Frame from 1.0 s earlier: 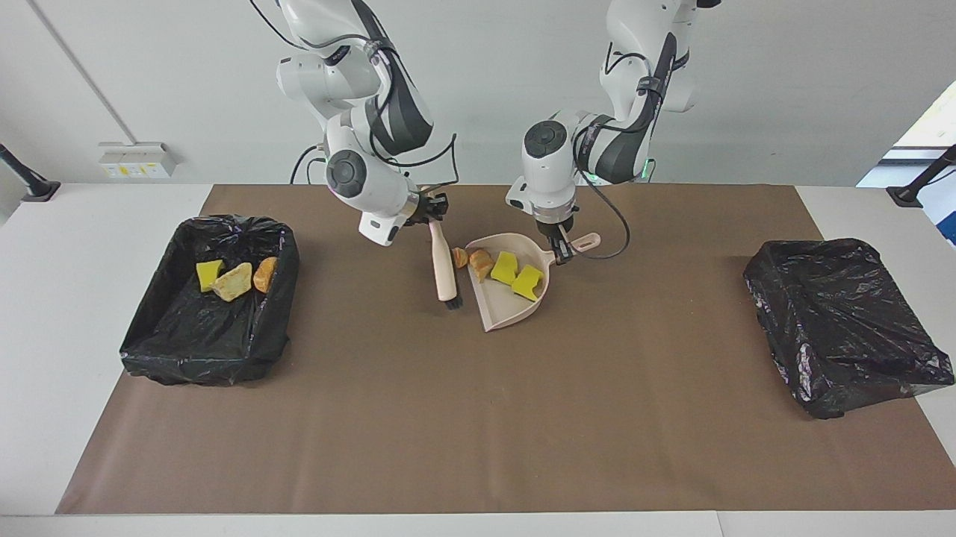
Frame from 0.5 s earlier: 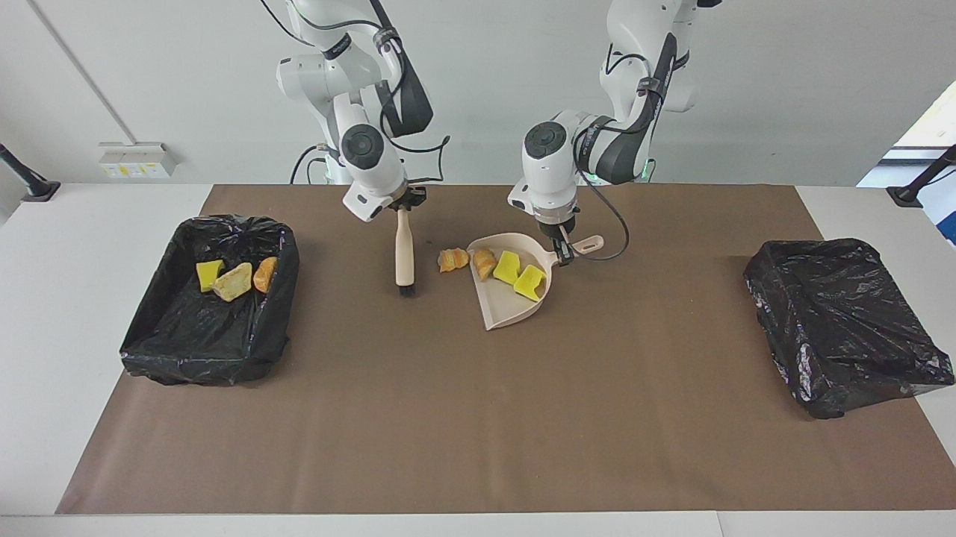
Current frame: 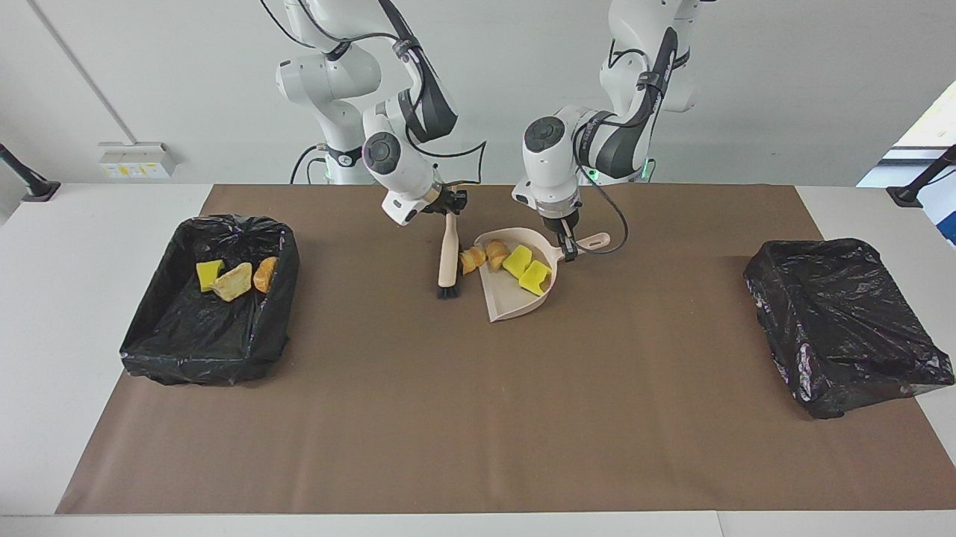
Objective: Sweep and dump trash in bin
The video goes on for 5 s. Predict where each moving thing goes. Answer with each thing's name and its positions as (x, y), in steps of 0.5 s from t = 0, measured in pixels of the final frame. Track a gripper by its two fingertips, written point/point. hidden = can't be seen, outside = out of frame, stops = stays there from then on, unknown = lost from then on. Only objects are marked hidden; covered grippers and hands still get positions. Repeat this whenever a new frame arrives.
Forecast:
wooden-handled brush: (450, 249) (478, 240) (430, 238) (417, 231) (442, 226) (484, 224) (487, 225) (479, 224) stops
pale pink dustpan: (523, 272) (526, 272) (528, 273) (566, 281) (648, 281) (768, 268) (855, 264) (895, 274) (911, 268) (921, 248) (849, 258)
small croissant: (472, 258) (503, 257) (502, 263) (536, 268) (612, 267) (730, 254) (814, 253) (845, 264) (820, 272) (792, 277) hidden
small croissant: (496, 254) (525, 256) (528, 261) (566, 265) (643, 262) (758, 249) (845, 245) (882, 254) (846, 260) (810, 266) hidden
yellow sponge piece: (517, 261) (533, 273) (535, 278) (575, 284) (659, 283) (782, 269) (872, 264) (908, 274) (878, 282) (848, 288) (848, 288)
notched yellow sponge piece: (535, 277) (524, 294) (526, 297) (567, 306) (656, 309) (786, 297) (878, 292) (911, 303) (881, 312) (864, 319) (872, 321)
robot's left gripper: (565, 250)/(568, 260) (566, 252)/(569, 262) (572, 259)/(574, 270) (606, 270)/(609, 281) (701, 256)/(708, 269) (830, 239)/(842, 251) (921, 230)/(935, 242) outside outside outside (930, 208)/(944, 220)
robot's right gripper: (447, 213)/(456, 212) (480, 207)/(489, 205) (422, 197)/(432, 195) (407, 188)/(418, 188) (440, 186)/(451, 186) (483, 189)/(493, 189) (482, 192)/(492, 193) (475, 192)/(484, 192) (475, 196)/(485, 196) (469, 197)/(494, 198) (458, 204)/(495, 205)

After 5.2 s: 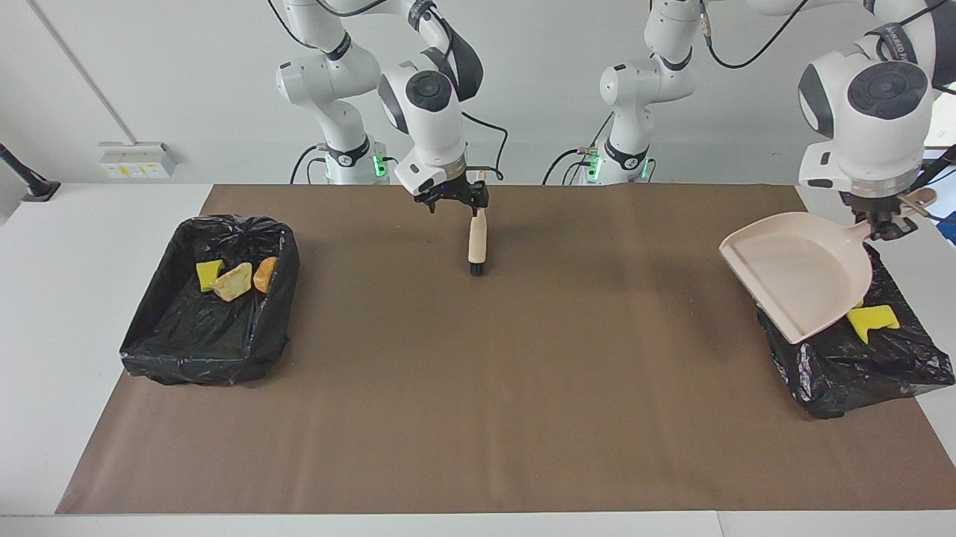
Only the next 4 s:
pale pink dustpan: (804, 270) (687, 301) (579, 327) (527, 342) (498, 358) stops
robot's left gripper: (865, 222)/(878, 234) (716, 252)/(730, 261) (597, 272)/(611, 278) (531, 279)/(545, 282) (496, 302)/(510, 303) (493, 308)/(507, 309) (490, 308)/(519, 310) (549, 292)/(596, 290) (641, 210)/(693, 211)
robot's right gripper: (434, 210)/(473, 214) (397, 209)/(440, 213) (304, 215)/(351, 218) (216, 183)/(268, 185) (211, 170)/(265, 172) stops

